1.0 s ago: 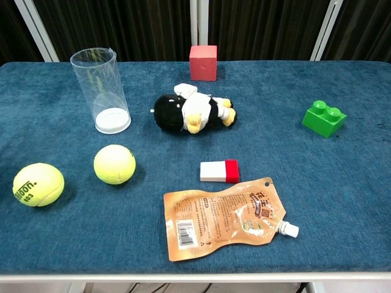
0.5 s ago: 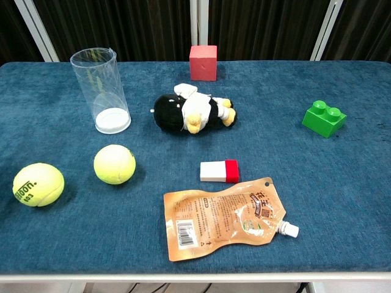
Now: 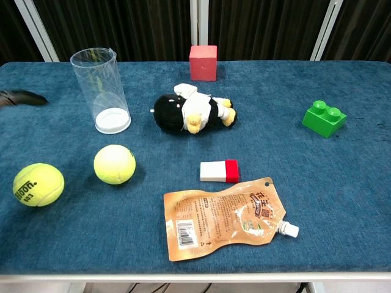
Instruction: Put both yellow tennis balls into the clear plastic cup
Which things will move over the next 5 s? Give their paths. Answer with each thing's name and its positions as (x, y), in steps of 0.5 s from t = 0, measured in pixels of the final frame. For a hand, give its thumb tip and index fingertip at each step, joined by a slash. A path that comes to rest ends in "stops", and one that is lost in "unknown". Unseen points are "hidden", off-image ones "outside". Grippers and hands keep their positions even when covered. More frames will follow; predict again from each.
yellow tennis ball with black lettering: (38, 184) (38, 184) (29, 191) (18, 176) (8, 38) (76, 17) (89, 33) (102, 90) (109, 110) stops
five-fingered robot hand: (0, 174)/(47, 101) (35, 210)/(80, 140) (47, 210)/(65, 175) (43, 192)/(46, 166) (35, 59)/(34, 27) (105, 27)/(93, 0) (115, 42)/(111, 20) (113, 41)/(115, 10) (91, 97)/(106, 58) (85, 162)/(113, 115) (103, 189)/(136, 140)

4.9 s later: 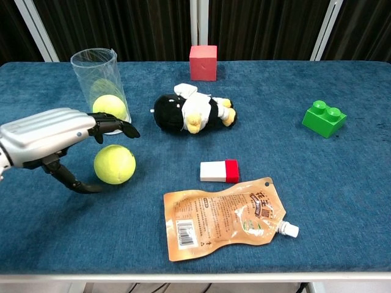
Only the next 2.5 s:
plain yellow tennis ball: (115, 164) (109, 167) (95, 92) (81, 23) (87, 50) (100, 82)
five-fingered robot hand: (101, 189)/(138, 136) (112, 189)/(128, 157) (100, 119)/(115, 78) (93, 47)/(98, 7) (93, 62)/(98, 20) (90, 56)/(101, 7)

